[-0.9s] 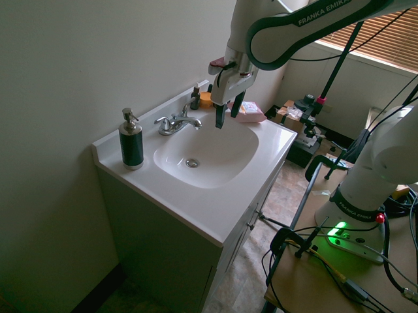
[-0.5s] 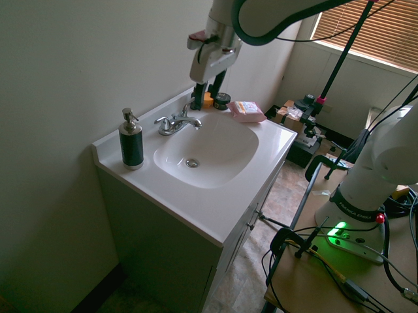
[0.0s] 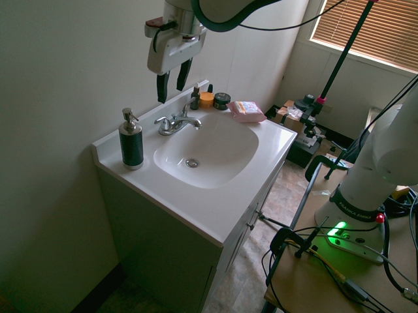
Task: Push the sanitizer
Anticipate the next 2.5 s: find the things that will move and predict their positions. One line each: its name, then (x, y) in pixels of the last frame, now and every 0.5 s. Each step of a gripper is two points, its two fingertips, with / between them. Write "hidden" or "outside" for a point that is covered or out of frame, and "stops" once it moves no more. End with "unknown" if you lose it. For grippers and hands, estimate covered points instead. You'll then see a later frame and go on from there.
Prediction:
robot gripper: (162, 102)/(180, 90) (135, 108)/(149, 99) (130, 112)/(138, 107) (130, 110)/(135, 107) (130, 104)/(135, 102) (131, 97)/(135, 96)

